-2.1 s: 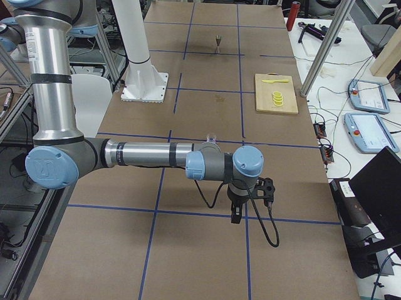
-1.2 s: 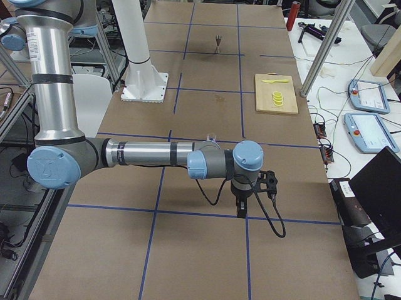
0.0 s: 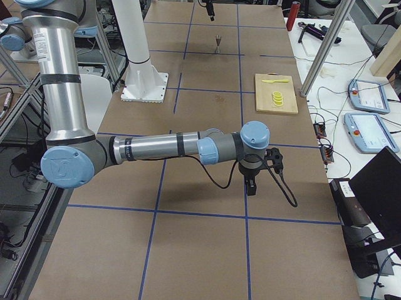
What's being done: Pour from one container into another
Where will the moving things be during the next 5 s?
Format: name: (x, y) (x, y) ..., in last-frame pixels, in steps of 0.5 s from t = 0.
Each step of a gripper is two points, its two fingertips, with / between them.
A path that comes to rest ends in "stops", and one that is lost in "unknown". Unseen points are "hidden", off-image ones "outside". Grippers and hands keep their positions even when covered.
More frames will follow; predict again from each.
robot's left gripper: (213, 19)/(213, 23) (209, 27)/(209, 33) (205, 34)/(206, 40) (210, 41)/(213, 49) (215, 39)/(218, 46) (215, 41)/(217, 48) (215, 45)/(218, 52) (216, 46)/(218, 53) (216, 45)/(219, 52) (218, 44)/(221, 50) (220, 45)/(221, 50)
robot's right gripper: (245, 172)/(249, 193) (244, 157)/(249, 177) (240, 139)/(243, 158) (229, 125)/(230, 144) (221, 126)/(221, 143) (219, 123)/(219, 141) (214, 120)/(214, 137) (210, 111)/(210, 127) (208, 108)/(209, 125) stops

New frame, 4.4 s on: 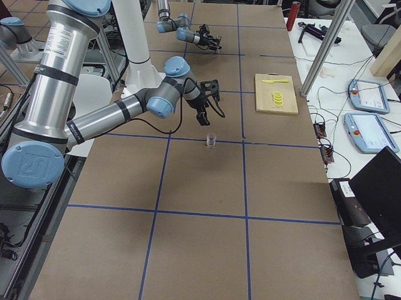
steel jigger: (218, 44) (220, 42) (222, 39) (224, 37) (225, 37) (225, 39) (225, 40) stops
robot's left gripper: (218, 44)/(220, 50) (219, 45)/(221, 50) (221, 46)/(222, 47) (227, 40)/(228, 41) (229, 41)/(229, 43) (228, 43)/(228, 44) (228, 45)/(228, 47) stops
robot's right gripper: (207, 108)/(208, 125) (207, 108)/(208, 125) (207, 108)/(208, 125) (206, 109)/(208, 125) (203, 114)/(204, 129) (204, 121)/(204, 135) (207, 128)/(208, 141) (209, 130)/(210, 142) (210, 133)/(210, 145) (209, 135)/(210, 147) (212, 133)/(213, 144)

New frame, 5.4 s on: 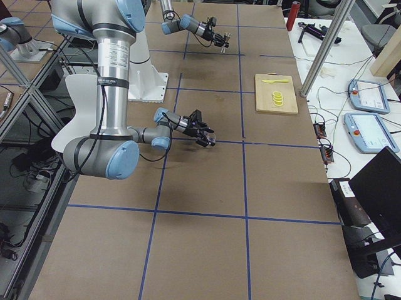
small clear glass cup: (211, 140) (211, 140) (211, 140) (212, 139) (213, 136) (218, 124) (223, 112) (223, 99) (223, 85) (222, 77) (219, 74)
steel jigger: (226, 43) (226, 43) (226, 43) (226, 43) (225, 44) (223, 50) (221, 56) (219, 61) (217, 65) (216, 68) (214, 70)
robot's left gripper: (228, 48)/(228, 49) (228, 48)/(228, 49) (228, 48)/(228, 49) (228, 48)/(228, 49) (228, 48)/(228, 50) (228, 52)/(228, 53) (225, 62)/(224, 63) (220, 69)/(218, 71) (217, 73)/(215, 74) (218, 76)/(216, 77) (218, 77)/(216, 78)
robot's right gripper: (214, 134)/(215, 145) (215, 135)/(215, 146) (215, 136)/(216, 145) (215, 137)/(216, 145) (218, 135)/(219, 142) (223, 126)/(226, 131) (227, 111)/(231, 116) (228, 93)/(233, 97) (226, 80)/(231, 83) (220, 77)/(227, 79) (215, 75)/(221, 76)

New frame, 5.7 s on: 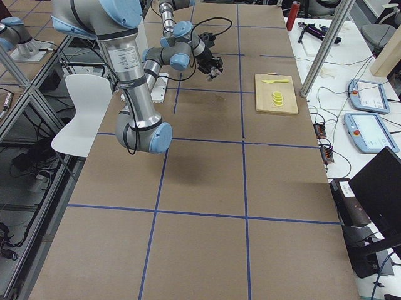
small clear glass cup: (215, 71) (217, 67) (219, 67) (222, 67) (222, 66) (222, 65) (223, 64) (223, 62) (224, 60) stops
robot's right gripper: (215, 72)/(222, 71) (217, 69)/(224, 68) (219, 70)/(226, 69) (221, 70)/(228, 68) (223, 69)/(230, 66) (222, 69)/(229, 65) (222, 69)/(228, 64) (223, 68)/(230, 62) (224, 65)/(230, 59) (225, 63)/(232, 57) (226, 62)/(232, 55)

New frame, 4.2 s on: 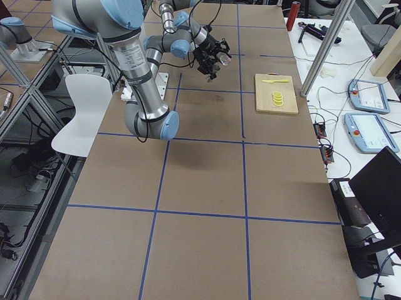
small clear glass cup: (224, 59) (223, 57) (223, 56) (223, 55) (223, 55) (224, 56) (227, 57) (228, 63) (230, 68) (228, 79) (223, 92)
steel jigger: (212, 73) (212, 73) (212, 73) (212, 73) (212, 73) (212, 73) (212, 73) (216, 70) (220, 67) (222, 58) (224, 48)
robot's left gripper: (215, 80)/(213, 82) (215, 80)/(213, 82) (215, 81)/(213, 82) (215, 81)/(213, 82) (215, 81)/(213, 82) (215, 81)/(213, 82) (215, 80)/(213, 82) (217, 79)/(215, 80) (222, 75)/(220, 77) (227, 64)/(225, 65) (226, 53)/(225, 54)
robot's right gripper: (224, 64)/(231, 58) (226, 63)/(232, 56) (225, 62)/(231, 55) (224, 61)/(230, 55) (224, 60)/(230, 54) (224, 59)/(231, 53) (227, 61)/(233, 56) (229, 63)/(236, 62) (232, 66)/(237, 68) (229, 78)/(233, 82) (223, 95)/(225, 101)

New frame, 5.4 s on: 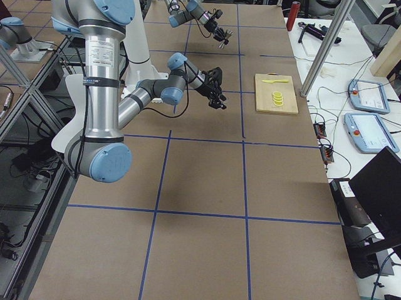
small clear glass cup: (220, 102) (220, 111) (220, 121) (219, 127) (217, 129) (216, 130) stops
steel jigger: (226, 39) (225, 35) (224, 30) (221, 30) (219, 35) (219, 38) (218, 40) (218, 42) stops
robot's left gripper: (227, 46)/(227, 47) (231, 36)/(231, 37) (229, 31)/(229, 32) (223, 34)/(223, 36) (222, 39)/(222, 40) (222, 42)/(222, 43) (221, 44)/(221, 45) (221, 44)/(221, 46) (220, 45)/(220, 47) (219, 46)/(219, 49) (218, 44)/(218, 50)
robot's right gripper: (226, 101)/(225, 109) (230, 115)/(229, 123) (228, 121)/(228, 129) (225, 125)/(225, 132) (223, 127)/(222, 134) (222, 129)/(221, 137) stops

